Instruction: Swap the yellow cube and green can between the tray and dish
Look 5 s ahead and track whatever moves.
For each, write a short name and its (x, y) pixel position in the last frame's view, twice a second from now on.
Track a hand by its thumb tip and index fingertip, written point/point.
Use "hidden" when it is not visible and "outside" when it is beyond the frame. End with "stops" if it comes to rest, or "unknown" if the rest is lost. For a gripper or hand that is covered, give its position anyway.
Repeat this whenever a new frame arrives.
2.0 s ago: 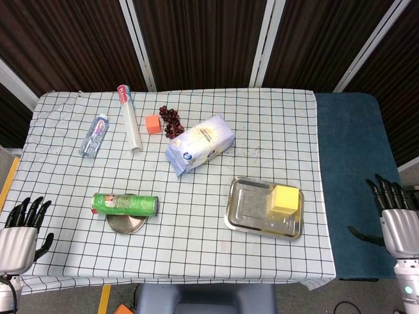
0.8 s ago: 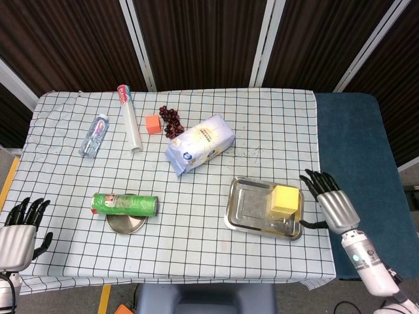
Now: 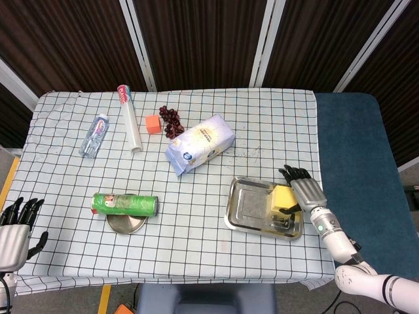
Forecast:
yellow cube: (284, 200) (283, 195) (250, 185) (197, 185) (179, 190) (172, 193) stops
green can: (125, 205) (125, 205) (125, 205) (125, 205) (125, 205) (125, 205) (125, 205) (125, 205) (125, 204) (128, 200) (137, 204)
left hand: (46, 232)/(43, 200) (45, 232)/(43, 200) (48, 233)/(46, 201) (48, 234)/(47, 202) (46, 234)/(44, 202) (49, 234)/(49, 203) (65, 233)/(67, 201) (95, 228)/(100, 194) (118, 220)/(126, 187) (119, 212)/(126, 183) (128, 215)/(131, 193)
right hand: (280, 210)/(279, 170) (279, 205)/(283, 179) (249, 198)/(248, 169) (197, 197)/(194, 167) (179, 201)/(175, 173) (191, 208)/(173, 168) (251, 213)/(240, 170) (324, 221)/(331, 174) (336, 228)/(350, 180) stops

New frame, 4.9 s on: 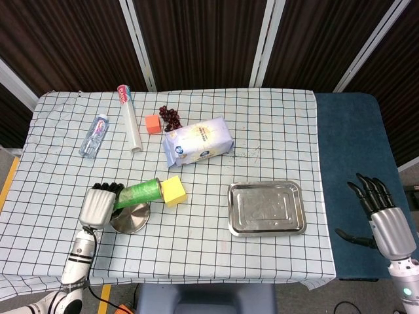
yellow cube: (173, 191) (172, 191) (172, 191) (172, 191) (172, 191) (172, 188) (171, 186) (152, 187) (137, 202) (130, 209) (128, 211)
green can: (130, 196) (166, 233) (174, 229) (173, 232) stops
left hand: (121, 209)/(122, 186) (156, 243)/(163, 220) (164, 241)/(176, 214) (161, 230)/(173, 200) (166, 212)/(178, 183) (169, 203)/(180, 173) (169, 201)/(178, 171) (149, 201)/(158, 171) (133, 215)/(141, 185) (125, 223)/(134, 192) (114, 228)/(122, 198)
right hand: (336, 230)/(348, 183) (338, 231)/(351, 184) (338, 232)/(351, 183) (337, 233)/(348, 185) (336, 234)/(347, 187) (336, 235)/(346, 188) (336, 235)/(344, 189) (336, 234)/(344, 189) (334, 234)/(342, 188) (333, 234)/(341, 188) (329, 234)/(335, 188)

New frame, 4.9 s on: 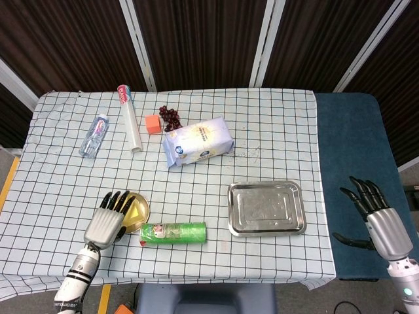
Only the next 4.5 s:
green can: (173, 234) (173, 234) (173, 234) (173, 234) (170, 237) (172, 225) (232, 212) (277, 203) (275, 208) (272, 212)
left hand: (124, 228)/(134, 197) (70, 231)/(72, 201) (45, 235)/(43, 206) (45, 238)/(45, 210) (46, 240)/(48, 213) stops
right hand: (333, 234)/(340, 188) (314, 235)/(314, 188) (266, 241)/(252, 197) (214, 251)/(192, 214) (185, 254)/(168, 224) (181, 236)/(172, 209) (239, 224)/(234, 198) (283, 217)/(281, 190) (285, 221)/(277, 183) (318, 213)/(323, 166)

